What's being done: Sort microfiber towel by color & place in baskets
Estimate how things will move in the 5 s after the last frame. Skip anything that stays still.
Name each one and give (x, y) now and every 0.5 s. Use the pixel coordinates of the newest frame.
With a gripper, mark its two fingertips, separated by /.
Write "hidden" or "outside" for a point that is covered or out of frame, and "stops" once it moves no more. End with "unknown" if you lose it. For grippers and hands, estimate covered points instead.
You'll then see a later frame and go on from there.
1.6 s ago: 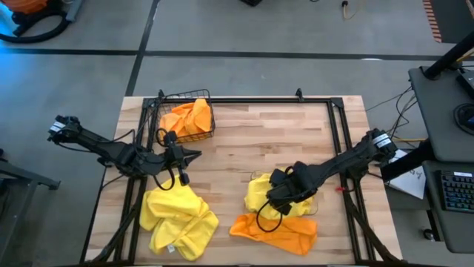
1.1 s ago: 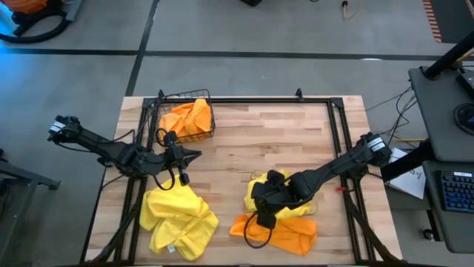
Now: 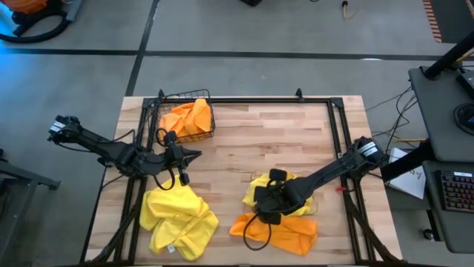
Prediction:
yellow towel: (171, 204) (171, 204) (171, 204) (171, 204) (171, 204) (171, 204) (171, 204) (171, 203) (185, 197) (199, 193) (211, 196)
robot's left gripper: (201, 153)/(202, 153) (201, 153)/(202, 153) (201, 153)/(202, 153) (202, 152)/(202, 153) (197, 177)/(197, 182) (186, 187)/(185, 197) (179, 199)/(178, 209) (177, 204)/(177, 205) (182, 193)/(182, 193) (198, 190)/(198, 190) (210, 190)/(210, 190)
robot's right gripper: (267, 195)/(267, 195) (274, 191)/(274, 191) (275, 190)/(275, 190) (276, 191)/(277, 185) (277, 192)/(278, 180) (278, 192)/(280, 180) (278, 193)/(279, 180) (277, 193)/(278, 180) (267, 191)/(268, 178) (237, 197)/(238, 184) (221, 200)/(221, 186)

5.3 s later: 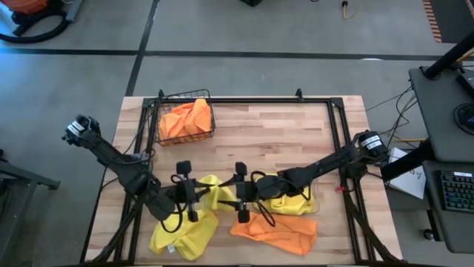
yellow towel: (215, 194) (216, 197) (241, 194) (260, 188) (278, 181) stops
robot's left gripper: (214, 187)/(214, 187) (219, 191)/(220, 193) (210, 176)/(212, 191) (207, 183)/(208, 196) (209, 183)/(210, 196) (213, 191)/(213, 204) (216, 191)/(214, 205) (213, 180)/(213, 193) stops
robot's right gripper: (217, 200)/(217, 186) (217, 193)/(217, 192) (235, 184)/(235, 184) (277, 166)/(277, 166) (301, 169)/(301, 169) (277, 173)/(277, 173) (262, 181)/(262, 181) (267, 181)/(267, 181) (267, 185)/(269, 177) (272, 186)/(275, 175) (273, 175)/(274, 173)

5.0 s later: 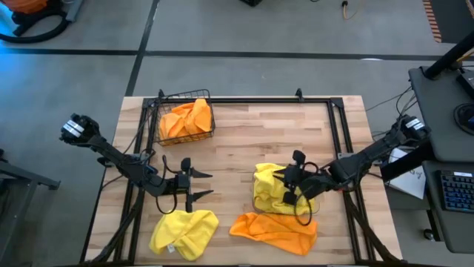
robot's left gripper: (212, 177)/(213, 190) (212, 177)/(213, 190) (212, 177)/(213, 190) (212, 177)/(213, 190) (212, 177)/(213, 190) (212, 177)/(213, 190) (212, 178)/(213, 191) (203, 185)/(203, 198) (201, 197)/(201, 210) (226, 204)/(223, 217) (243, 208)/(238, 219)
robot's right gripper: (273, 175)/(274, 173) (275, 179)/(275, 178) (274, 180)/(274, 180) (271, 176)/(271, 175) (269, 180)/(269, 180) (269, 182)/(269, 181) (271, 179)/(271, 179) (273, 184)/(273, 184) (273, 205)/(273, 204) (273, 214)/(273, 214) (273, 214)/(273, 214)

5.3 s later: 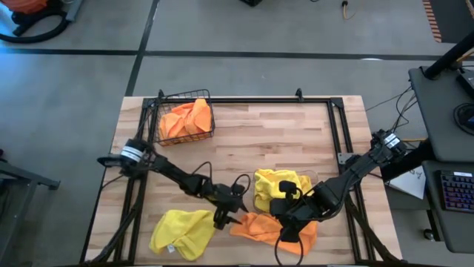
orange towel: (276, 232) (276, 232) (254, 220) (218, 199) (201, 145) (186, 96) (186, 83) (188, 92) (183, 102) (186, 110) (187, 113)
robot's left gripper: (247, 212)/(242, 223) (246, 218)/(244, 221) (237, 224)/(237, 224) (221, 182)/(221, 182) (196, 115)/(196, 115) (169, 57)/(169, 57) (182, 60)/(182, 60) (173, 55)/(173, 55) (183, 77)/(183, 77) (181, 99)/(181, 99) (175, 115)/(175, 115)
robot's right gripper: (273, 214)/(273, 214) (272, 213)/(272, 213) (272, 213)/(272, 213) (271, 212)/(271, 211) (270, 209)/(270, 209) (270, 209)/(270, 209) (270, 208)/(270, 208) (269, 207)/(269, 206) (269, 205)/(269, 205) stops

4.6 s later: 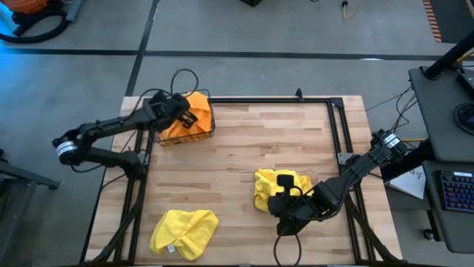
yellow towel with white tag: (184, 234) (184, 234) (184, 234) (184, 234) (184, 234) (184, 234) (184, 230) (190, 224) (209, 202) (218, 200) (219, 202)
robot's left gripper: (180, 104)/(180, 104) (174, 115)/(175, 116) (174, 111)/(182, 117) (197, 144)/(202, 155) (194, 203)/(192, 216) (185, 213)/(183, 225) (181, 212)/(180, 221) (185, 211)/(185, 211) (202, 199)/(202, 199) (211, 191)/(211, 191) (214, 191)/(214, 191)
robot's right gripper: (268, 204)/(268, 203) (267, 201)/(267, 201) (266, 199)/(266, 199) (263, 195)/(263, 195) (257, 200)/(257, 199) (257, 200)/(257, 200) (257, 200)/(257, 200) (255, 201)/(255, 201) (240, 204)/(240, 199) (224, 202)/(226, 187) (219, 197)/(221, 185)

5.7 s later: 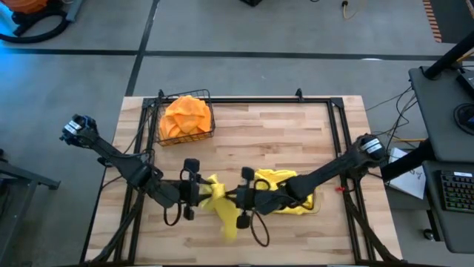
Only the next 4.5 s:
yellow towel with white tag: (221, 205) (257, 190) (270, 180) (270, 169) (276, 167) (290, 171) (284, 188) (281, 191) stops
robot's left gripper: (216, 187)/(215, 194) (219, 164)/(218, 179) (224, 152)/(223, 167) (216, 151)/(216, 166) (210, 166)/(209, 181) (211, 178)/(210, 193) stops
robot's right gripper: (221, 195)/(221, 194) (262, 180)/(262, 180) (285, 162)/(285, 162) (283, 150)/(283, 150) (290, 153)/(290, 153) (295, 151)/(295, 151) (285, 188)/(285, 188) (279, 194)/(279, 194) (296, 185)/(296, 185) (291, 186)/(291, 186)

